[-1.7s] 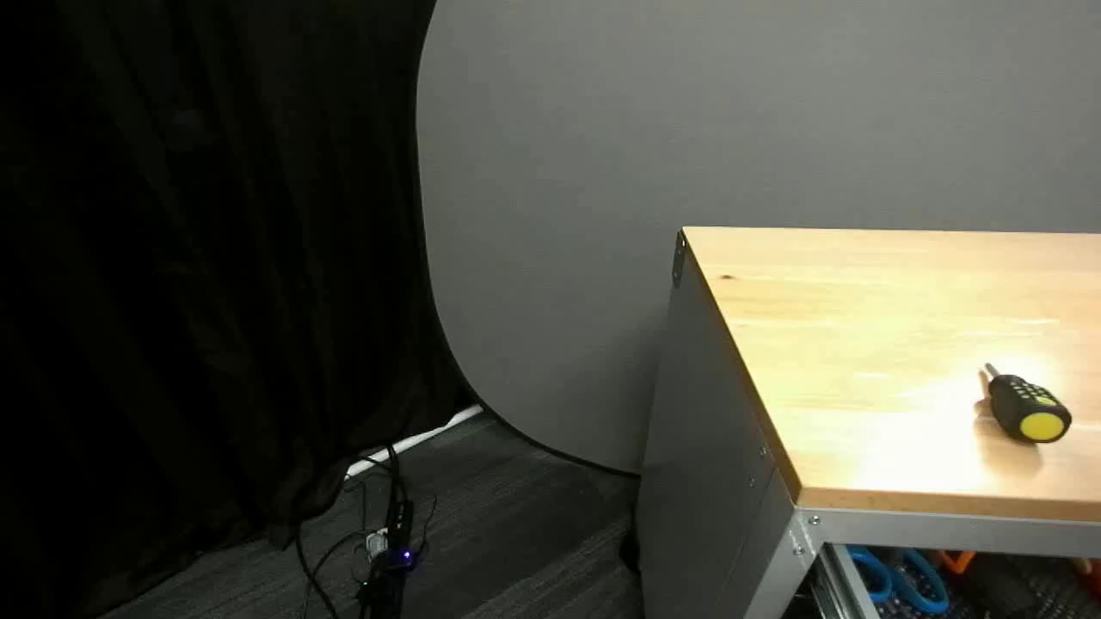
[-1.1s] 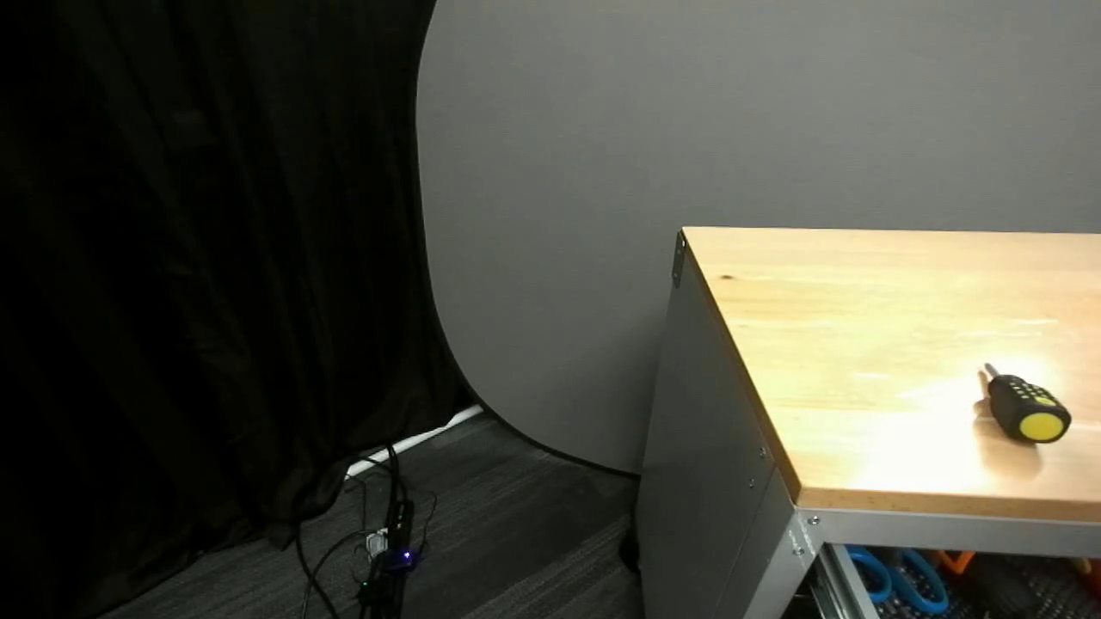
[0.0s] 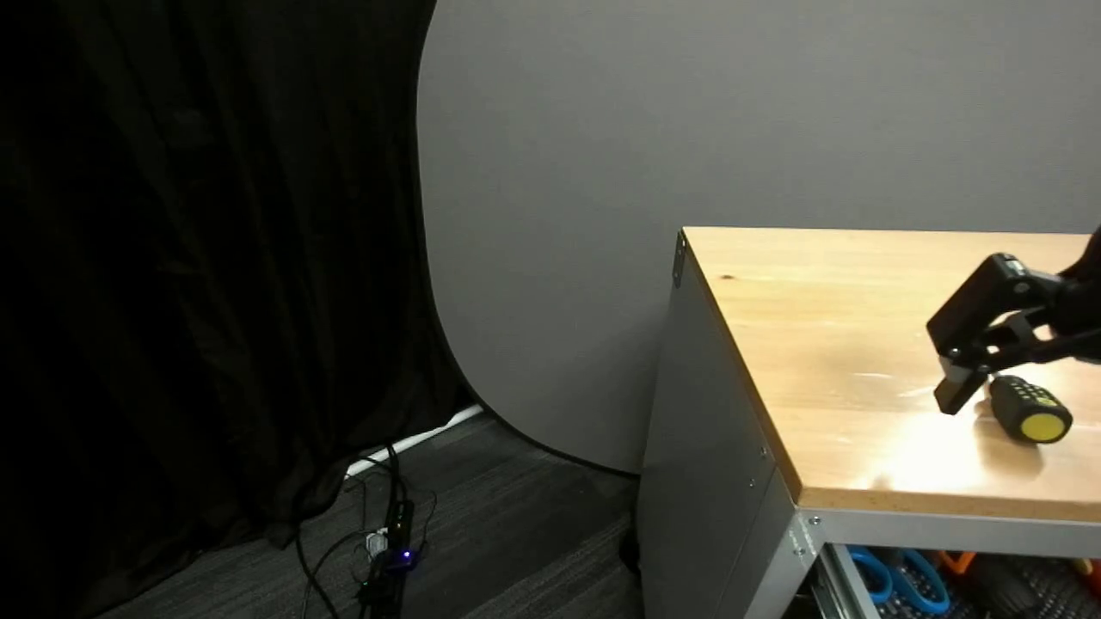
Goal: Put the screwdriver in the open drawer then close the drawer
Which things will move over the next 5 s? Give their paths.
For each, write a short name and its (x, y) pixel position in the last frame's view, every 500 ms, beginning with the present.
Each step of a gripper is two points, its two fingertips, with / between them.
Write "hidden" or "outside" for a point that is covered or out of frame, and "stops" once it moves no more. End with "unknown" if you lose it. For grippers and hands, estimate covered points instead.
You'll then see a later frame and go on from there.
black and yellow screwdriver: (1027, 406) (1016, 396) (1005, 387) (995, 379) (1012, 385) (1029, 392) (1041, 397) hidden hidden hidden hidden
black robot gripper: (946, 409)/(1099, 413) (936, 393)/(1088, 395) (925, 378)/(1075, 377) (917, 363)/(1062, 361) (945, 371)/(1053, 367) (972, 378)/(1043, 372) (993, 383)/(1036, 377) outside outside outside outside

